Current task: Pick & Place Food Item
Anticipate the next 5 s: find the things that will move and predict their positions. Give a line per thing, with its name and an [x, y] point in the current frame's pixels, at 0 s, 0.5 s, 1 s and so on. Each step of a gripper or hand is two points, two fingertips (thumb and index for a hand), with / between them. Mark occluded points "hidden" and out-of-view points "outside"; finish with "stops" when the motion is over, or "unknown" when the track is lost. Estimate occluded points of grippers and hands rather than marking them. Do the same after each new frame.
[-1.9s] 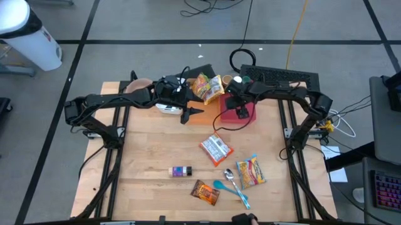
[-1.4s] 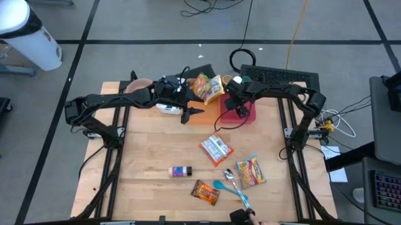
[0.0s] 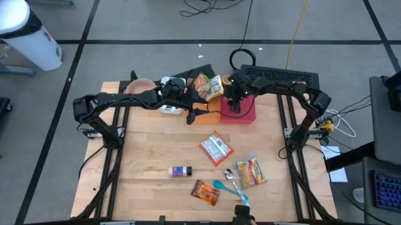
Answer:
robot's left gripper: [208, 103]/[208, 112] [208, 103]/[208, 112] [209, 102]/[209, 112] [209, 102]/[209, 111] [209, 102]/[209, 111] [209, 102]/[209, 111] [209, 102]/[209, 111] [209, 102]/[209, 111] [209, 102]/[209, 111] [209, 101]/[209, 111] [195, 97]/[195, 106]

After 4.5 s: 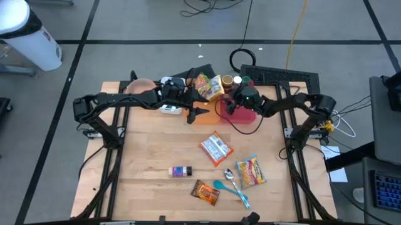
orange and white snack bag: [216, 148] [216, 148] [216, 148] [216, 148] [216, 148] [216, 148] [216, 148] [215, 148] [214, 148] [209, 144] [202, 136]
robot's left gripper: [209, 101]/[209, 111] [195, 97]/[195, 106] [192, 120]/[191, 130] [191, 140]/[189, 150] [193, 149]/[193, 159] [196, 143]/[197, 152] [196, 135]/[197, 144] [197, 132]/[198, 141] [202, 140]/[201, 150] [202, 138]/[203, 150] [198, 132]/[200, 142]
robot's right gripper: [222, 98]/[228, 90] [226, 105]/[231, 96] [230, 131]/[230, 121] [230, 142]/[229, 133] [227, 154]/[226, 144] [231, 153]/[232, 145] [231, 150]/[233, 142] [228, 151]/[229, 146] [221, 148]/[221, 148] [210, 138]/[210, 138] [202, 131]/[202, 131]

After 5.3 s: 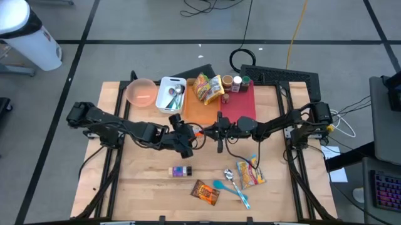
orange and white snack bag: [198, 132] [198, 131] [197, 131] [197, 128] [195, 109] [193, 88] [194, 82] [195, 88] [195, 90] stops
hand on the left: outside outside outside outside outside outside [172, 215]/[157, 212] [175, 208]/[160, 202] [178, 203]/[163, 199] [180, 198]/[165, 198] [181, 195]/[166, 199]
robot's left gripper: [193, 126]/[196, 136] [192, 126]/[195, 135] [194, 131]/[194, 132] [194, 132]/[194, 132] [191, 112]/[191, 112] [185, 86]/[185, 86] [189, 77]/[189, 77] [193, 81]/[193, 81] [192, 82]/[192, 82] [195, 77]/[194, 80] [197, 69]/[195, 78]
robot's right gripper: [199, 131]/[199, 131] [199, 130]/[199, 130] [199, 131]/[199, 131] [199, 132]/[199, 130] [204, 123]/[207, 111] [217, 116]/[220, 104] [224, 117]/[227, 106] [225, 115]/[228, 105] [226, 112]/[230, 102] stops

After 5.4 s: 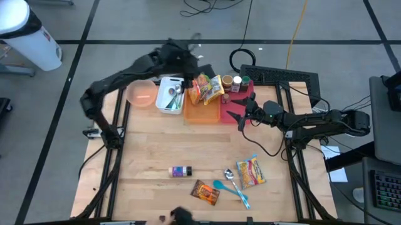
yellow and blue snack bag: [251, 172] [251, 172] [251, 172] [251, 172] [251, 172] [251, 172] [251, 172] [248, 169] [244, 164] [234, 144] [218, 129]
robot's left gripper: [198, 60]/[199, 71] [193, 95]/[190, 106] [206, 134]/[202, 146] [199, 166]/[193, 178] [200, 171]/[196, 184] [207, 157]/[204, 169] [209, 155]/[205, 167] [209, 152]/[204, 163] [210, 133]/[206, 144] [203, 123]/[198, 133] [186, 124]/[181, 135]
robot's right gripper: [226, 111]/[230, 101] [225, 116]/[229, 108] [220, 139]/[222, 130] [216, 148]/[215, 139] [229, 169]/[228, 159] [240, 158]/[242, 150] [248, 159]/[250, 152] [247, 162]/[247, 157] [242, 154]/[242, 154] [233, 136]/[233, 136] [219, 125]/[219, 125]

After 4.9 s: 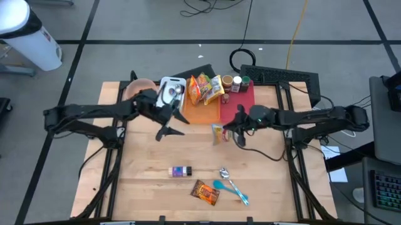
yellow and blue snack bag: [222, 133] [205, 112] [200, 108] stops
robot's left gripper: [190, 124]/[185, 134] [169, 132]/[164, 143] [164, 144]/[158, 155] [161, 154]/[155, 165] [165, 158]/[159, 170] [164, 155]/[159, 168] [161, 139]/[160, 153] [171, 124]/[172, 136] [175, 131]/[174, 143] [180, 145]/[176, 157] [183, 160]/[180, 173]
robot's right gripper: [223, 128]/[223, 127] [207, 106]/[207, 106] [200, 100]/[200, 100] [198, 103]/[198, 103] [197, 104]/[197, 103] [198, 103]/[201, 97] [206, 108]/[209, 99] [211, 127]/[212, 117] [210, 139]/[210, 129] [212, 161]/[208, 148] [224, 188]/[216, 174]

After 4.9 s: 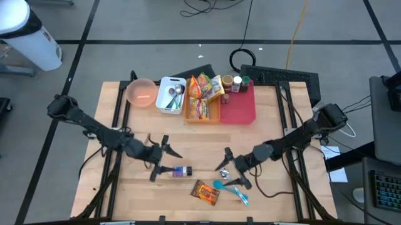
purple-label spice bottle with black cap: [180, 171] [180, 171] [181, 171] [181, 170] [181, 169] [189, 170] [206, 161] [207, 154] [209, 148] [209, 145] [209, 144]
robot's left gripper: [183, 158]/[180, 171] [178, 163]/[178, 175] [173, 166]/[174, 177] [172, 166]/[173, 176] [172, 168]/[173, 175] [181, 168]/[181, 175] [199, 157]/[199, 165] [201, 150]/[202, 158] [202, 144]/[203, 152] [202, 141]/[203, 149] [203, 138]/[204, 150]
robot's right gripper: [222, 185]/[215, 171] [229, 196]/[220, 183] [229, 197]/[220, 183] [229, 196]/[220, 183] [229, 196]/[220, 183] [229, 196]/[220, 182] [218, 173]/[216, 158] [213, 160]/[212, 145] [212, 154]/[211, 140] [212, 150]/[211, 141] [212, 150]/[211, 141]

